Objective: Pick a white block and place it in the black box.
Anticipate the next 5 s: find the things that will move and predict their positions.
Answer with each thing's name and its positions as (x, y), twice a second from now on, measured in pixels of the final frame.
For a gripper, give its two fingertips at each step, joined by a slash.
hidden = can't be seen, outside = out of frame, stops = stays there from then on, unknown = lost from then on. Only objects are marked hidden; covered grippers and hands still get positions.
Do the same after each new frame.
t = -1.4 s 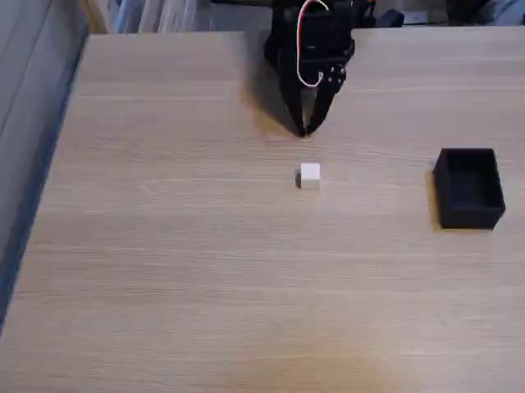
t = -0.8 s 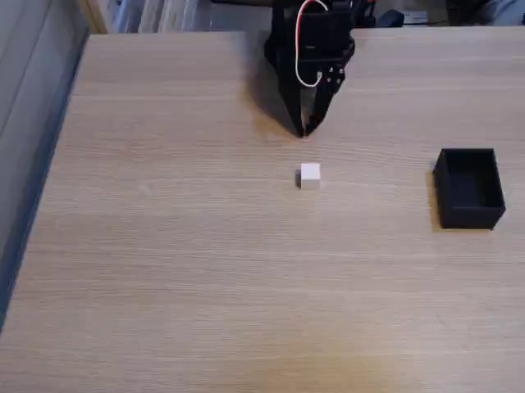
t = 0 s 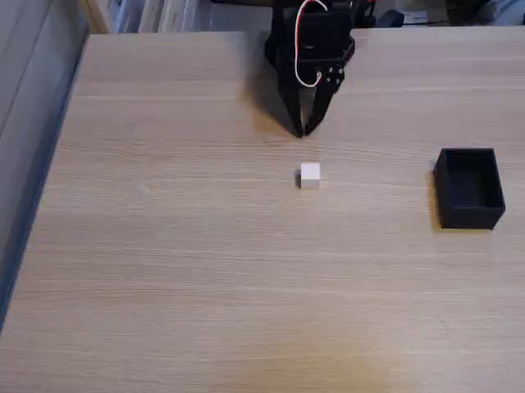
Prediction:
white block: (310, 176) (310, 176) (310, 176) (310, 176) (310, 176) (310, 176) (310, 176) (303, 176) (327, 164) (405, 146) (476, 150)
gripper: (304, 134)/(304, 134) (304, 134)/(304, 134) (314, 126)/(314, 126) (307, 149)/(315, 149) (295, 158)/(329, 158) (294, 171)/(329, 172) (294, 183)/(321, 183) (294, 183)/(308, 183) (321, 170)/(334, 169) (398, 152)/(412, 148) (485, 151)/(497, 144)

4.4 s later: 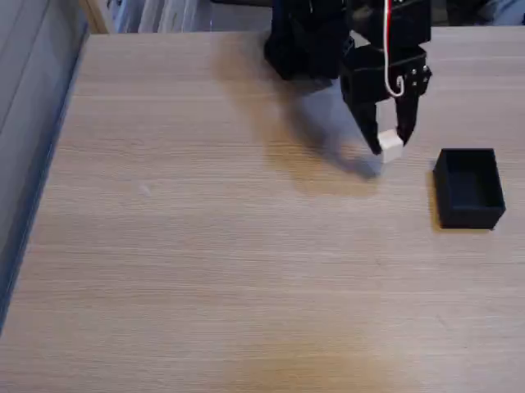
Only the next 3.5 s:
white block: (390, 146) (462, 149) (499, 162) (478, 174) (463, 181) stops
gripper: (379, 155)/(393, 151) (470, 149)/(483, 142) (495, 174)/(507, 166) (474, 184)/(486, 178) (468, 182)/(494, 168) (367, 168)/(367, 168) (306, 142)/(306, 142) (306, 134)/(306, 134)

